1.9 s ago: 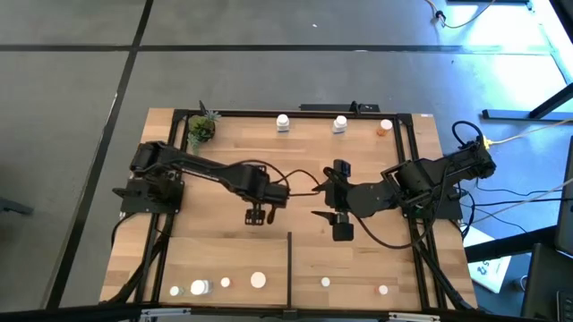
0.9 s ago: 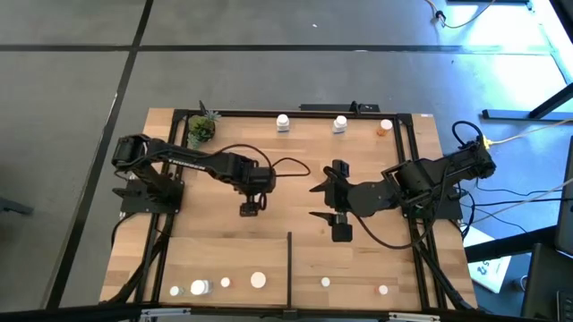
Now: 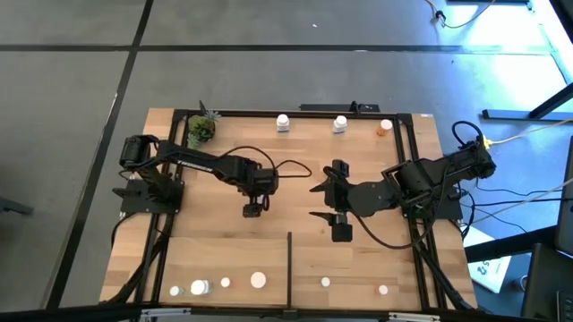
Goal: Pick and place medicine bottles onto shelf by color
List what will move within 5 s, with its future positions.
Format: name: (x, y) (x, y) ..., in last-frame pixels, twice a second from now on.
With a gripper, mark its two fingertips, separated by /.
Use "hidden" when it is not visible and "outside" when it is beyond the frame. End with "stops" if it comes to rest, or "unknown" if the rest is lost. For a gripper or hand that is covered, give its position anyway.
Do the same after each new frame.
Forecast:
robot's left gripper: (260, 187)/(260, 207) (260, 184)/(259, 204) (259, 187)/(258, 206) (260, 191)/(259, 205) (259, 197)/(259, 208) (259, 208)/(259, 220) (251, 231)/(251, 244) (254, 240)/(254, 253) (256, 246)/(255, 259) (259, 249)/(258, 262) (261, 244)/(260, 257)
robot's right gripper: (310, 213)/(310, 192) (310, 213)/(310, 192) (310, 213)/(310, 192) (310, 213)/(310, 192) (310, 213)/(310, 192) (310, 213)/(310, 192) (310, 213)/(310, 192) (321, 244)/(313, 223) stops

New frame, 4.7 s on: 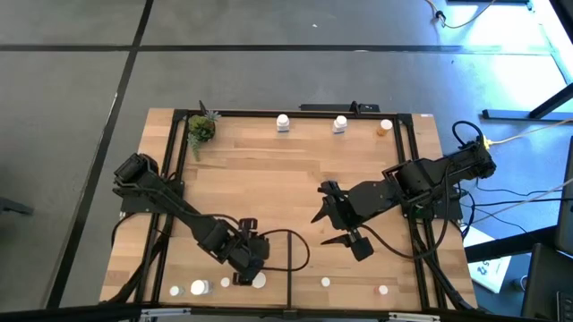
robot's left gripper: (260, 247)/(259, 260) (261, 244)/(260, 257) (260, 247)/(259, 259) (259, 248)/(257, 261) (259, 248)/(257, 261) (260, 248)/(259, 261) (261, 245)/(259, 264) (262, 245)/(260, 265) (260, 235)/(258, 256) (260, 221)/(259, 240) (262, 221)/(261, 240)

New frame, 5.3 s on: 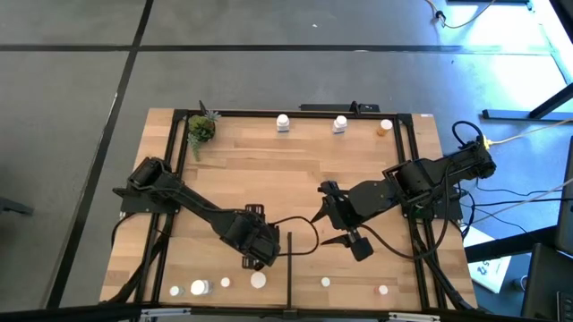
robot's left gripper: (262, 226)/(261, 245) (261, 222)/(261, 241) (258, 202)/(259, 222) (250, 196)/(251, 215) (243, 187)/(245, 206) stops
robot's right gripper: (321, 244)/(311, 224) (321, 244)/(311, 224) (321, 244)/(311, 224) (320, 245)/(310, 224) (327, 228)/(321, 207) (355, 192)/(364, 177) (362, 206)/(373, 194) (372, 213)/(385, 204) (361, 208)/(374, 200) stops

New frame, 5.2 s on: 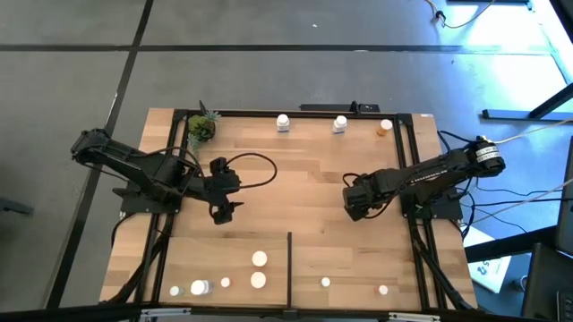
robot's left gripper: (241, 184)/(243, 203) (241, 184)/(243, 203) (241, 184)/(243, 203) (241, 185)/(243, 204) (240, 191)/(241, 210) (234, 199)/(233, 220) (230, 202)/(229, 223) stops
robot's right gripper: (363, 209)/(376, 201) (361, 206)/(372, 200) (361, 205)/(367, 201) (344, 204)/(349, 200) (316, 186)/(320, 180) (289, 181)/(292, 174) (277, 188)/(280, 182) (276, 191)/(279, 185) (277, 191)/(280, 185) (271, 190)/(274, 184) (271, 192)/(275, 183)

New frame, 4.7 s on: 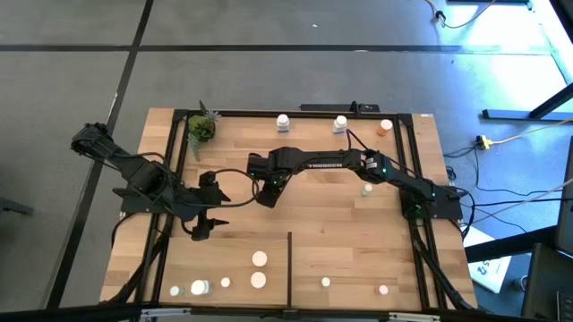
robot's left gripper: (230, 202)/(229, 223) (230, 202)/(229, 223) (230, 202)/(229, 223) (230, 202)/(229, 223) (229, 202)/(228, 222) (229, 200)/(228, 220) (234, 195)/(235, 215) (254, 193)/(253, 212) (269, 189)/(267, 207) (272, 181)/(272, 198) (273, 177)/(274, 193)
robot's right gripper: (271, 190)/(274, 184) (271, 192)/(275, 183) (271, 192)/(275, 182) (270, 190)/(275, 180) (275, 188)/(280, 178) (286, 179)/(290, 167) (302, 202)/(306, 187) (312, 211)/(315, 194) stops

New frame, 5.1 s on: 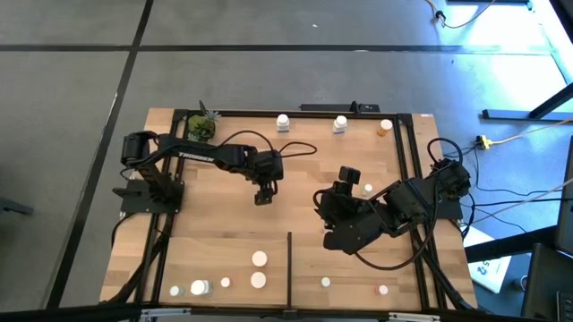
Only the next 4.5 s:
robot's left gripper: (274, 178)/(274, 193) (274, 176)/(275, 192) (274, 179)/(274, 194) (273, 180)/(273, 192) (273, 182)/(274, 191) (272, 186)/(272, 192) (263, 194)/(263, 200) (248, 208)/(248, 214) (228, 236)/(228, 243) (227, 253)/(226, 260)
robot's right gripper: (316, 209)/(320, 193) (316, 210)/(319, 193) (316, 209)/(319, 193) (316, 210)/(319, 193) (316, 209)/(319, 193) (316, 210)/(319, 193) (316, 209)/(320, 193) (317, 215)/(319, 198) (316, 220)/(317, 203) (312, 231)/(311, 214)

